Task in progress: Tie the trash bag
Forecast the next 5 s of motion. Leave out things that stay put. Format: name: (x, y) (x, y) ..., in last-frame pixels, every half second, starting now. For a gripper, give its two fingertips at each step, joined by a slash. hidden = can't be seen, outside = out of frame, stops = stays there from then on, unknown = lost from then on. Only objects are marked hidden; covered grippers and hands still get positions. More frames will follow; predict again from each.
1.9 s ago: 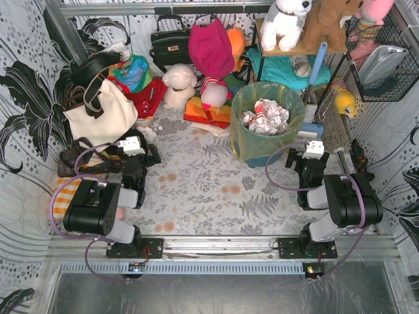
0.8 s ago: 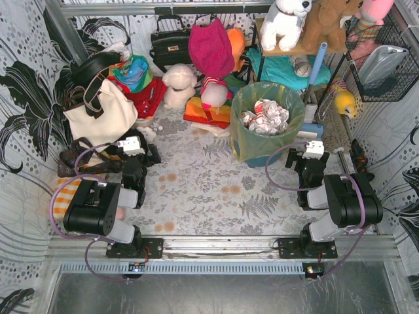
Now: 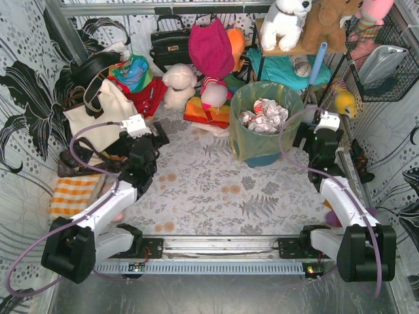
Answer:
yellow trash bag with crumpled paper: (265, 120) (262, 120) (261, 120) (261, 120) (261, 120) (261, 120) (260, 119) (249, 128) (247, 136) (245, 136) (220, 146)
teal trash bin: (265, 123) (263, 123) (262, 123) (262, 123) (262, 123) (262, 123) (260, 122) (250, 131) (248, 139) (245, 138) (221, 147)
robot's left gripper: (136, 132)/(159, 125) (163, 109)/(187, 105) (203, 102)/(227, 101) (215, 105)/(232, 105) (221, 110)/(231, 109) (223, 110)/(230, 110) (225, 107)/(225, 107) (219, 110)/(221, 110) (202, 126)/(214, 126) (209, 129)/(209, 129) (182, 143)/(182, 143)
robot's right gripper: (301, 133)/(325, 137) (299, 123)/(323, 129) (304, 109)/(328, 116) (296, 106)/(314, 112) (293, 99)/(306, 102) (294, 102)/(298, 103) (294, 105)/(295, 105) (279, 110)/(279, 110) (281, 126)/(281, 126) (278, 128)/(279, 128) (253, 146)/(253, 146)

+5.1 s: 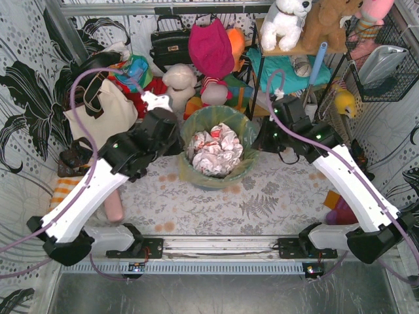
yellow trash bag with crumpled paper: (217, 147) (210, 164) (213, 170) (218, 172) (218, 173) (216, 172) (213, 169) (210, 169) (210, 169) (213, 168) (214, 168)
teal trash bin: (218, 148) (210, 165) (213, 171) (218, 174) (218, 175) (216, 174) (213, 172) (210, 170) (210, 170) (214, 170) (215, 169)
robot's left gripper: (183, 143)/(183, 143) (171, 169)/(171, 169) (173, 173)/(175, 172) (164, 159)/(176, 157) (152, 160)/(163, 156) (172, 153)/(179, 152) (167, 160)/(172, 159) (150, 163)/(160, 160) (162, 189)/(172, 185) (176, 196)/(185, 191) (178, 199)/(187, 194)
robot's right gripper: (253, 146)/(253, 146) (243, 158)/(244, 158) (245, 159)/(248, 159) (252, 131)/(270, 132) (271, 166)/(281, 168) (257, 173)/(265, 175) (251, 155)/(260, 156) (255, 140)/(266, 142) (264, 159)/(275, 161) (261, 159)/(272, 161) (261, 166)/(272, 168)

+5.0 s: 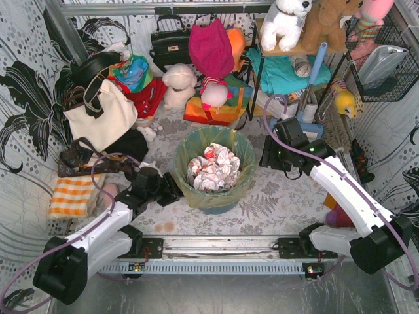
robot's left gripper: (179, 198)/(187, 194) (176, 198)/(184, 194) (177, 193)/(186, 189) (184, 195)/(189, 193) (183, 193)/(183, 193) (179, 188)/(181, 187) (184, 192)/(189, 189) (183, 189)/(183, 189) (170, 188)/(176, 185) (178, 194)/(188, 190) (183, 192)/(184, 192)
robot's right gripper: (260, 164)/(272, 166) (263, 178)/(274, 180) (258, 184)/(267, 188) (256, 186)/(263, 190) (253, 184)/(261, 187) (253, 183)/(261, 185) (255, 176)/(263, 179) (256, 177)/(264, 180) (256, 177)/(264, 180) (255, 178)/(264, 180) (254, 183)/(261, 186)

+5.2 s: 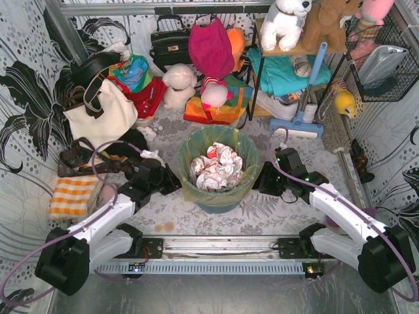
yellow trash bag with crumpled paper: (218, 166) (218, 165) (218, 164) (218, 164) (217, 164) (217, 164) (217, 165) (217, 162) (217, 161) (218, 159) (219, 157)
robot's left gripper: (184, 184)/(184, 184) (189, 175)/(189, 175) (189, 176)/(189, 176) (187, 176)/(187, 176) (187, 177)/(187, 177) (186, 178)/(186, 178) (178, 177)/(178, 177) (172, 160)/(172, 160) (170, 150)/(170, 150) (185, 141)/(185, 141) (203, 146)/(203, 146)
robot's right gripper: (252, 187)/(259, 190) (246, 191)/(251, 193) (249, 192)/(249, 192) (260, 189)/(262, 190) (246, 186)/(251, 188) (244, 192)/(246, 193) (253, 186)/(253, 186) (256, 163)/(256, 163) (260, 151)/(260, 151) (247, 142)/(247, 142) (232, 143)/(232, 143)

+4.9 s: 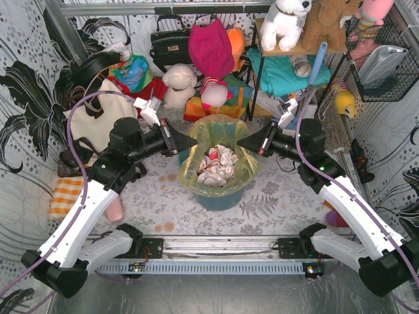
robot's left gripper: (196, 140)/(196, 140) (214, 142)/(214, 142) (211, 129)/(211, 129) (208, 159)/(208, 159) (208, 147)/(208, 147) (200, 116)/(200, 116) (197, 107)/(197, 107) (192, 113)/(192, 113) (198, 128)/(203, 135) (203, 135)/(204, 146) (182, 91)/(187, 106)
robot's right gripper: (237, 141)/(237, 141) (225, 145)/(225, 145) (233, 128)/(233, 128) (230, 151)/(230, 151) (233, 138)/(233, 138) (243, 119)/(243, 119) (241, 112)/(241, 112) (239, 106)/(239, 106) (234, 124)/(237, 121) (227, 131)/(229, 126) (233, 93)/(232, 85)

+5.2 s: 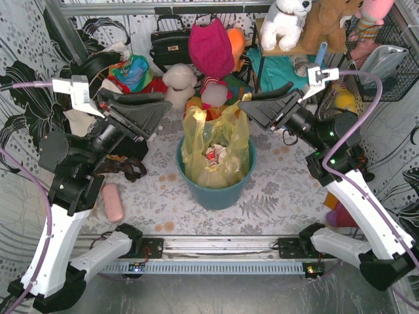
yellow trash bag with crumpled paper: (215, 148) (219, 146) (219, 146) (219, 147) (217, 138) (217, 142) (217, 150) (217, 139) (215, 141) (212, 140) (210, 140)
robot's left gripper: (161, 92)/(170, 100) (186, 120)/(190, 132) (218, 135)/(219, 147) (216, 120)/(216, 120) (158, 99)/(158, 99) (184, 92)/(188, 96) (195, 102)/(204, 115) (196, 94)/(204, 108) (203, 78)/(212, 90) (207, 97)/(216, 107) (196, 100)/(204, 112)
robot's right gripper: (240, 102)/(242, 96) (242, 118)/(249, 111) (234, 122)/(237, 118) (238, 108)/(238, 108) (283, 88)/(283, 88) (261, 85)/(262, 84) (234, 101)/(237, 95) (236, 94)/(238, 87) (221, 78)/(222, 73) (214, 98)/(215, 94) (215, 99)/(217, 92)

